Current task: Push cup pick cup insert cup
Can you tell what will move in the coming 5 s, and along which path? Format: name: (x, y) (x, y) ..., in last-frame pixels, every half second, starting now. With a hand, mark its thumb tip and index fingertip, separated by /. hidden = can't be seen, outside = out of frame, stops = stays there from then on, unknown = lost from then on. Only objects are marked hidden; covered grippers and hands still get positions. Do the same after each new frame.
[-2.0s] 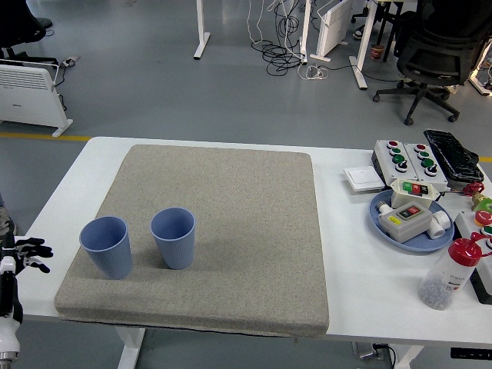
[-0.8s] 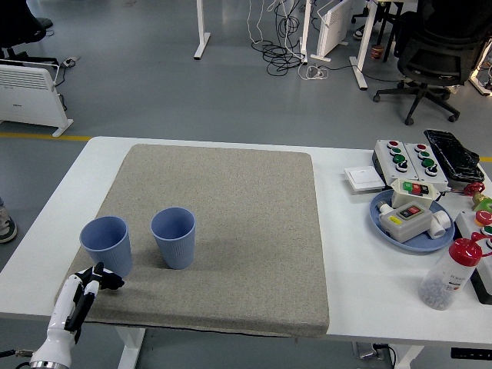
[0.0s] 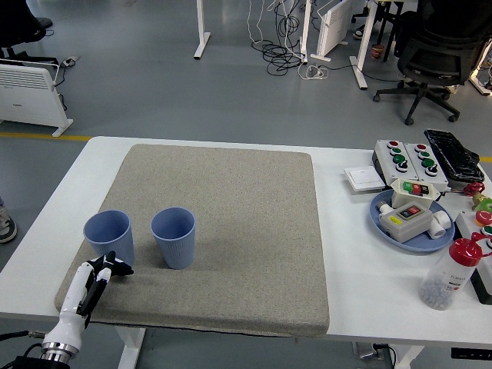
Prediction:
blue ribbed cup: (110, 241) (114, 226) (118, 215) (120, 203) (121, 197) (122, 193) stops
white and black robot hand: (112, 253)/(130, 268) (115, 234)/(131, 249) (127, 222)/(141, 238) (127, 206)/(140, 221) (125, 197)/(138, 213) (125, 192)/(138, 208) (126, 187)/(137, 203) (125, 175)/(135, 188) (197, 185)/(188, 167) (203, 240)/(197, 189) (190, 254)/(191, 205)

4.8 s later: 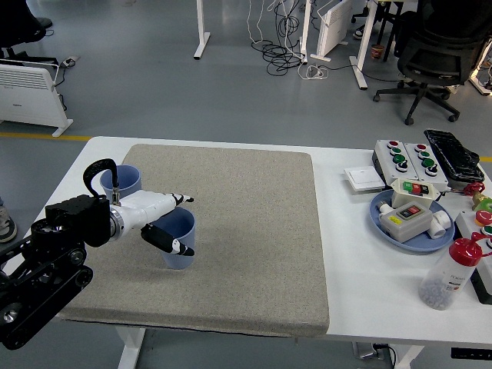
blue ribbed cup: (174, 238) (174, 240) (163, 195) (145, 146) (115, 145) (115, 150) (113, 158) (115, 172) (120, 185) stops
white and black robot hand: (193, 253)/(192, 200) (184, 254)/(188, 212) (175, 210)/(179, 166) (159, 161)/(161, 115) (130, 154)/(123, 111) (129, 158)/(122, 118) (128, 167)/(119, 128) (128, 172)/(119, 131) (135, 165)/(121, 118) (127, 74)/(101, 49) (25, 93)/(52, 95)

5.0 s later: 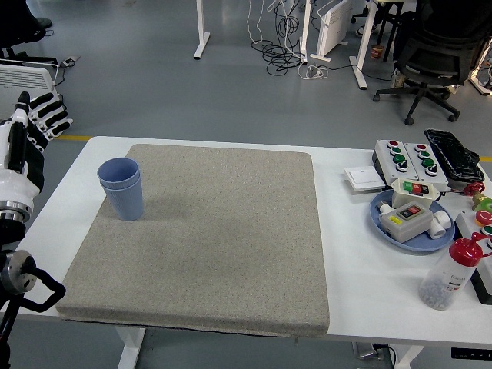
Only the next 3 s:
white and black robot hand: (25, 93)/(52, 95) (23, 149)/(51, 148) (23, 193)/(50, 189) (28, 192)/(55, 188) (27, 193)/(54, 189) (28, 194)/(54, 191) (31, 195)/(55, 191)

